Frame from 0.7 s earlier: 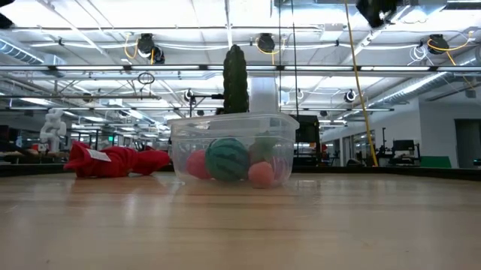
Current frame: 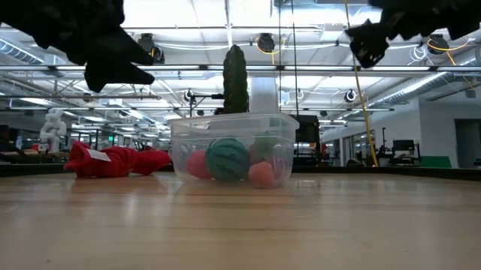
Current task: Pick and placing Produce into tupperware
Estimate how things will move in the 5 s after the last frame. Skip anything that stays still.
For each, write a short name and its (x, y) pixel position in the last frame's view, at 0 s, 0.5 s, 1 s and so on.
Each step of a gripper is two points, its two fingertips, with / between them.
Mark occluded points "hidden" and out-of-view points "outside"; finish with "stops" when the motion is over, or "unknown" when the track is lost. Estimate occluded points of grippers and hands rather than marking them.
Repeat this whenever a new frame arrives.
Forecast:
robot's left gripper: (156, 79)/(155, 61) (118, 52)/(112, 32) (119, 66)/(112, 46) (120, 79)/(114, 62) (116, 69)/(109, 53) (116, 55)/(109, 37) (117, 77)/(114, 58) (114, 110)/(121, 99) (113, 111)/(121, 101) (116, 116)/(117, 106) (116, 117)/(117, 106)
robot's right gripper: (366, 18)/(346, 44) outside (392, 7)/(371, 27) outside/(390, 20) outside/(403, 20) (435, 6)/(402, 26) (428, 42)/(396, 61) (416, 80)/(387, 90) (394, 78)/(373, 86) (394, 73)/(374, 90) (394, 73)/(374, 90)

